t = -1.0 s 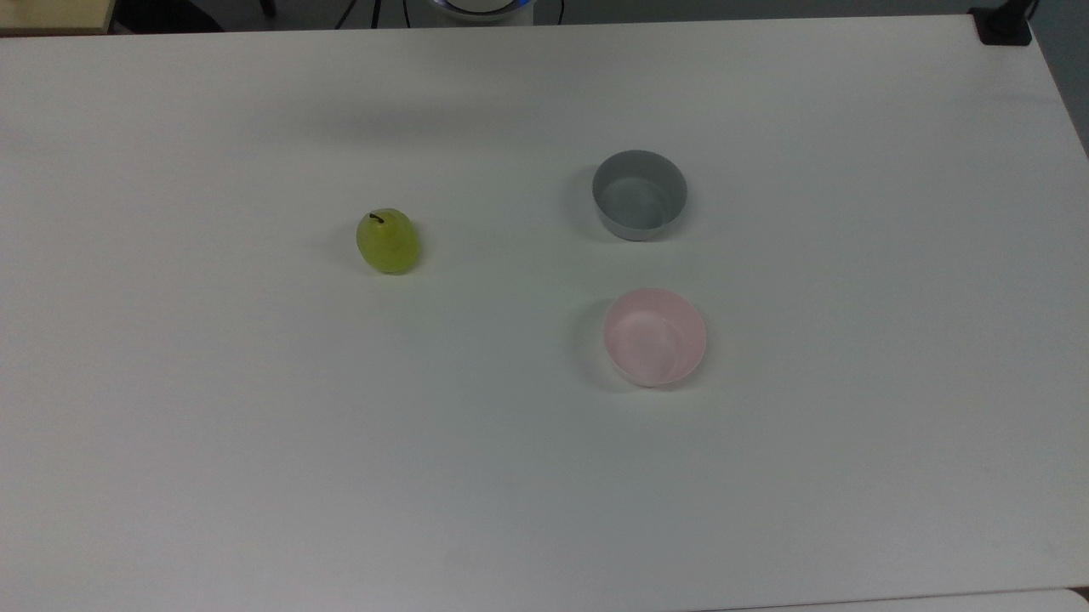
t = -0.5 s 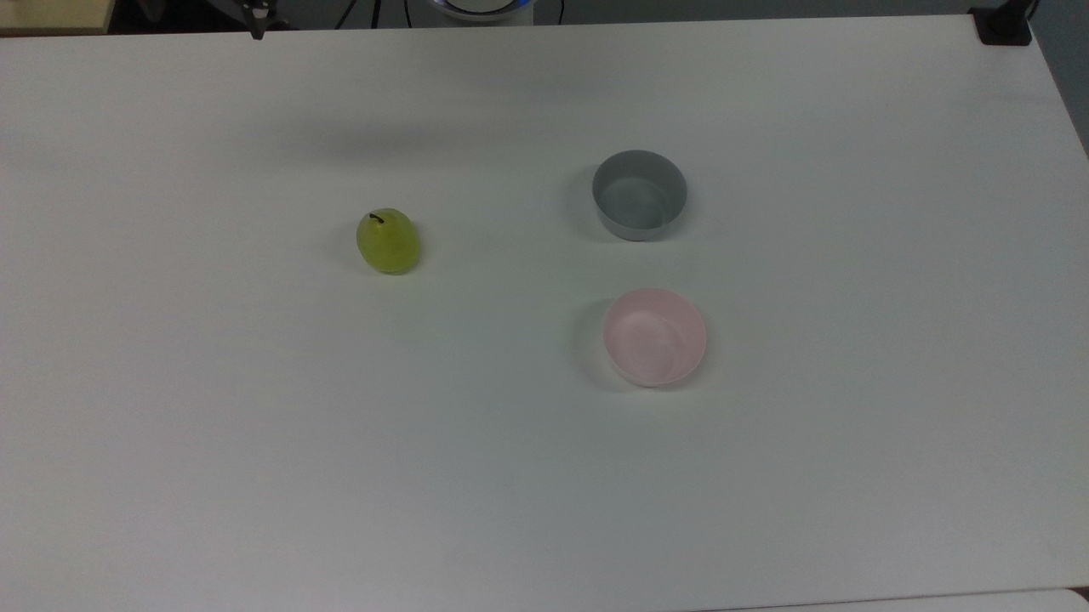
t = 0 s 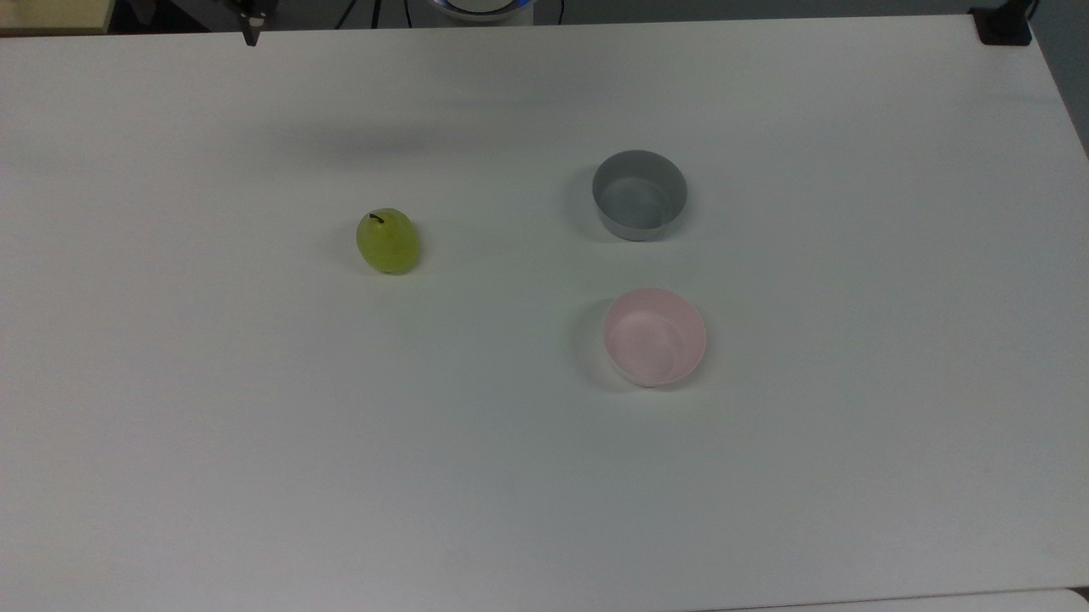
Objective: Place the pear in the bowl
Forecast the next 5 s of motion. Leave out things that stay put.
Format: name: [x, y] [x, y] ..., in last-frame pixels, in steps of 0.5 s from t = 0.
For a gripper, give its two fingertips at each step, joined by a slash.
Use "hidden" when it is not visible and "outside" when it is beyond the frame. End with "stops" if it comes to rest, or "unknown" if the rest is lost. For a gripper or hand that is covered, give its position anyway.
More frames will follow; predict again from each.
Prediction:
green pear: [388, 241] [388, 241] [388, 241] [388, 241] [388, 241] [388, 241] [388, 241] [388, 241] [382, 224] [430, 199] [569, 228]
gripper: [159, 15]/[254, 37] [208, 24]/[307, 41] [327, 69]/[418, 75] [354, 141]/[440, 143] [362, 186]/[442, 186] [350, 213]/[426, 211] [353, 233]/[424, 230] [361, 237]/[411, 232] [352, 217]/[405, 212] [396, 193]/[453, 185] [541, 226]/[599, 219]

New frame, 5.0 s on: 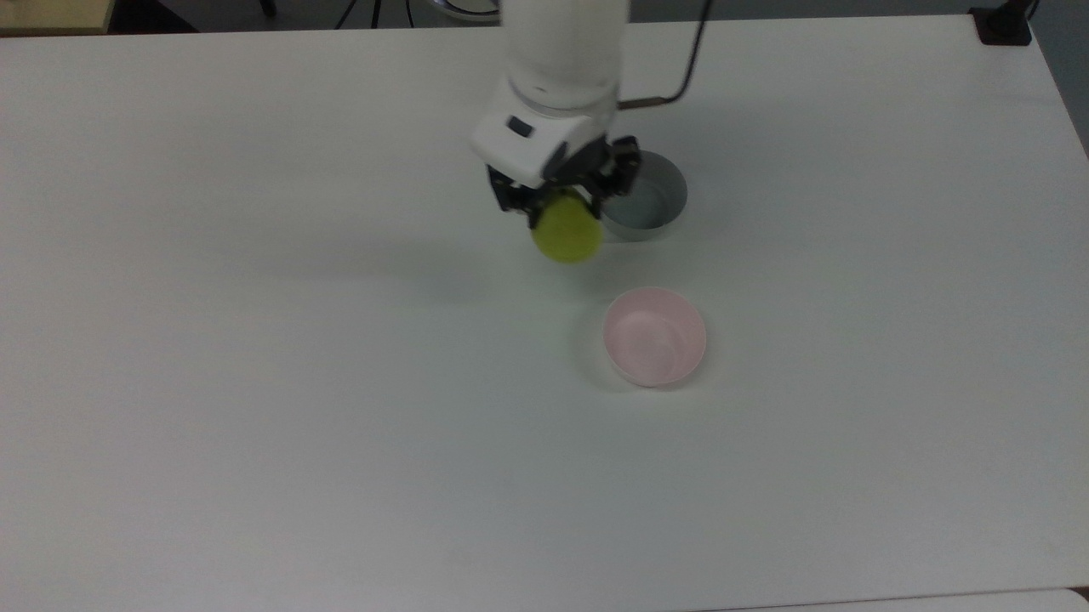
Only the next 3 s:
green pear: [567, 226] [629, 289] [643, 323] [640, 335] stops
gripper: [539, 224]/[596, 217] [596, 286]/[652, 282] [616, 319]/[669, 316] [608, 318]/[681, 314] [601, 307]/[683, 303] [481, 175]/[573, 180] [330, 75]/[419, 83]

